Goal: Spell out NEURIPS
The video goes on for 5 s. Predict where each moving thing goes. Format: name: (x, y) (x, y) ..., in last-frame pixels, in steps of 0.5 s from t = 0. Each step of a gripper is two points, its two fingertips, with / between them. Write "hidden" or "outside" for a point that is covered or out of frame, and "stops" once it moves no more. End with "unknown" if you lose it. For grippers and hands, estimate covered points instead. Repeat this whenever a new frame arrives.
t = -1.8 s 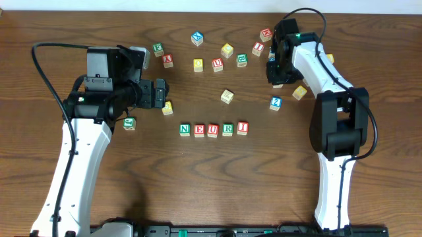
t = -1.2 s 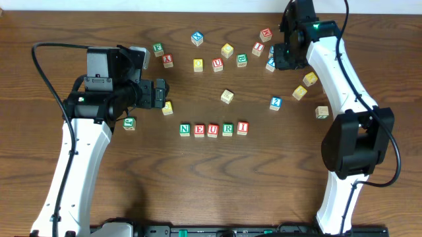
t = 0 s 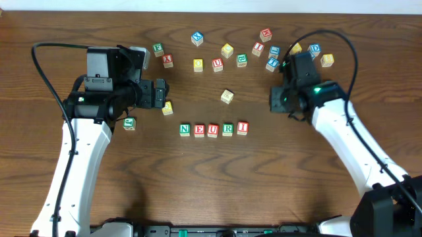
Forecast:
robot's right gripper: (274, 101)/(280, 101) (263, 122)/(269, 122) (259, 126)/(265, 126) (256, 126)/(262, 126) (256, 128)/(261, 129) (255, 128)/(260, 128) (256, 132)/(261, 133) (253, 129)/(258, 129) stops

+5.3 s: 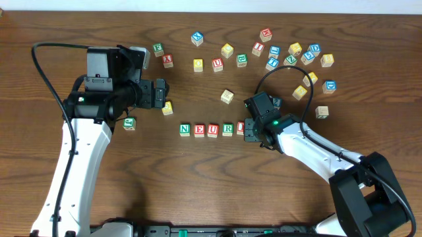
robot's right gripper: (252, 130)/(257, 130) (254, 130)/(259, 130) (254, 129)/(260, 129) (254, 129)/(259, 129) (252, 129)/(260, 129) (252, 130)/(262, 129) (251, 122)/(261, 122) (252, 111)/(262, 110) (258, 103)/(269, 102) (266, 99)/(279, 99) (282, 94)/(296, 95)

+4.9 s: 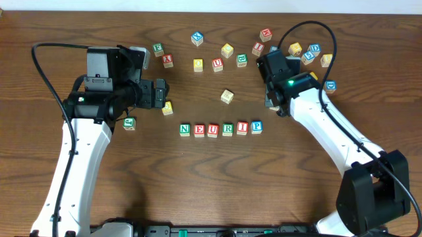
robot's right gripper: (280, 95)/(294, 96) (286, 92)/(300, 96) (289, 93)/(304, 101) (302, 82)/(315, 92) (296, 84)/(308, 93) (294, 83)/(305, 92) (298, 84)/(309, 93) stops

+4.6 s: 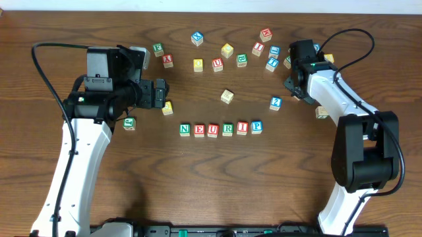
yellow letter S block: (299, 93) (299, 93) (299, 93) (299, 92) (300, 88) (302, 84) (288, 76) (279, 77) (284, 80) hidden hidden
robot's right gripper: (299, 85)/(309, 93) (297, 88)/(307, 96) (297, 88)/(306, 94) (298, 89)/(304, 93) (299, 89)/(304, 93) (301, 82)/(306, 85) (288, 70)/(294, 72) (274, 76)/(280, 77) (283, 74)/(289, 75) (277, 90)/(283, 91) (282, 107)/(289, 108)

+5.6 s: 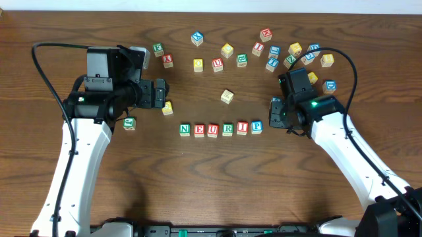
robot's right gripper: (276, 117)/(283, 117) (274, 117)/(280, 117) (272, 120)/(278, 121) (268, 123)/(274, 123) (268, 122)/(274, 123) (267, 121)/(273, 121) (267, 122)/(273, 122) stops

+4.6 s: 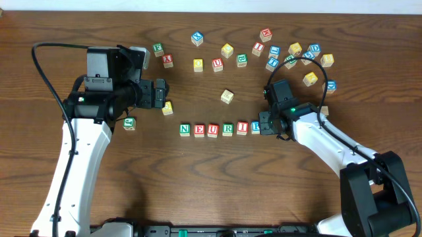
robot's right gripper: (267, 124)/(272, 123) (267, 125)/(272, 124) (267, 126)/(272, 125) (267, 125)/(272, 125) (266, 126)/(272, 125) (266, 126)/(273, 125) (265, 126)/(273, 125) (264, 125)/(274, 124) (264, 125)/(275, 123) (263, 116)/(275, 115) (276, 115)/(288, 114)

